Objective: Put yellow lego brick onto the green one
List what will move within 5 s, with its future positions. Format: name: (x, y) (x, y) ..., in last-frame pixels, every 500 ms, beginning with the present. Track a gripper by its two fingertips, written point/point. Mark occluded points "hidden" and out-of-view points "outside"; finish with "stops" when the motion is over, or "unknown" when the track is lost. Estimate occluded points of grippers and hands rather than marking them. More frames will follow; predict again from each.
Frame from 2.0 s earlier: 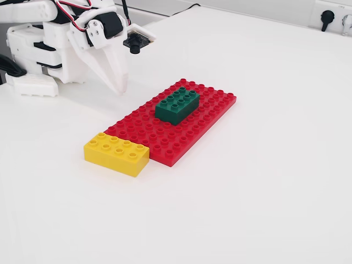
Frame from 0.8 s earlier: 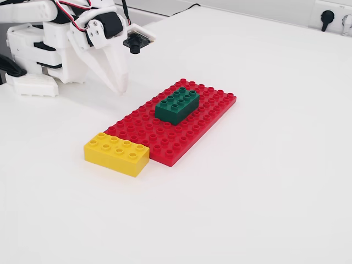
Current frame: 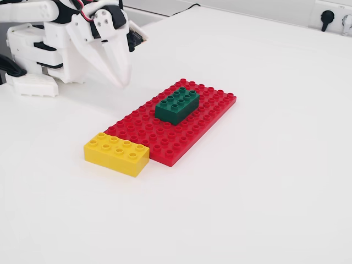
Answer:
white robot gripper: (123, 87)/(127, 85) (118, 25)/(121, 23) (107, 42)/(129, 37) (95, 59)/(136, 50) (84, 96)/(133, 82) (82, 128)/(129, 109) (86, 147)/(126, 124) (87, 164)/(128, 140) (98, 160)/(135, 135) (98, 161)/(133, 134) (90, 171)/(125, 143)

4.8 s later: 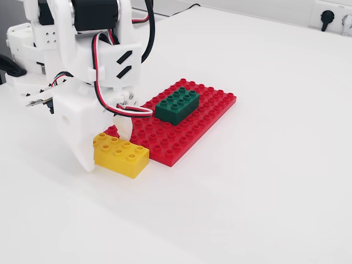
yellow lego brick: (116, 155) (116, 155) (111, 160) (110, 160) (115, 140) (131, 105) (149, 66) (160, 52) (166, 60) (172, 69) (176, 74)
white robot gripper: (90, 171)/(126, 142) (91, 172)/(123, 143) (90, 172)/(117, 149) (89, 169)/(117, 147) (92, 146)/(125, 129) (113, 107)/(148, 100) (138, 65)/(174, 70) (151, 48)/(185, 57) (157, 56)/(188, 63) (163, 64)/(191, 68) (165, 70)/(190, 72)

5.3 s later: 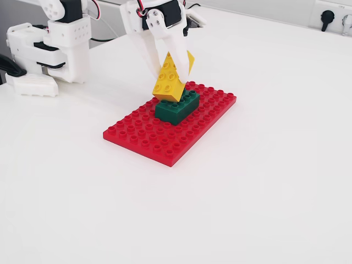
yellow lego brick: (173, 75) (173, 75) (170, 72) (162, 66) (165, 68) (170, 69) (170, 72) (169, 79) (169, 78) (173, 75) (170, 80)
white robot gripper: (161, 80)/(184, 83) (160, 80)/(184, 83) (157, 77)/(181, 80) (150, 71)/(174, 74) (152, 72)/(177, 75) (157, 73)/(183, 75) (157, 77)/(182, 79) (156, 83)/(181, 86) (156, 83)/(182, 86) (160, 80)/(187, 82) (157, 85)/(182, 87)

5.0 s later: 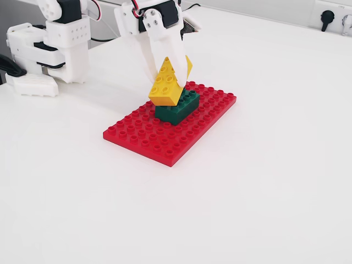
yellow lego brick: (170, 80) (171, 89) (174, 86) (174, 86) (174, 86) (175, 86) (171, 89) (172, 88) (174, 87) (175, 88) (177, 91)
white robot gripper: (157, 85)/(182, 87) (157, 92)/(183, 95) (161, 87)/(188, 90) (161, 87)/(188, 90) (161, 87)/(188, 90) (162, 87)/(189, 90) (158, 90)/(184, 94) (159, 88)/(186, 93) (161, 87)/(188, 91) (159, 83)/(186, 83) (156, 71)/(180, 63)

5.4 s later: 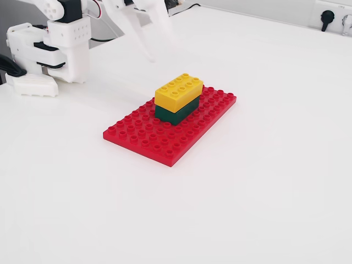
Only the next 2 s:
white robot gripper: (153, 62)/(175, 47) (128, 55)/(133, 52) (123, 87)/(127, 84) (120, 95)/(124, 92) (120, 95)/(124, 93)

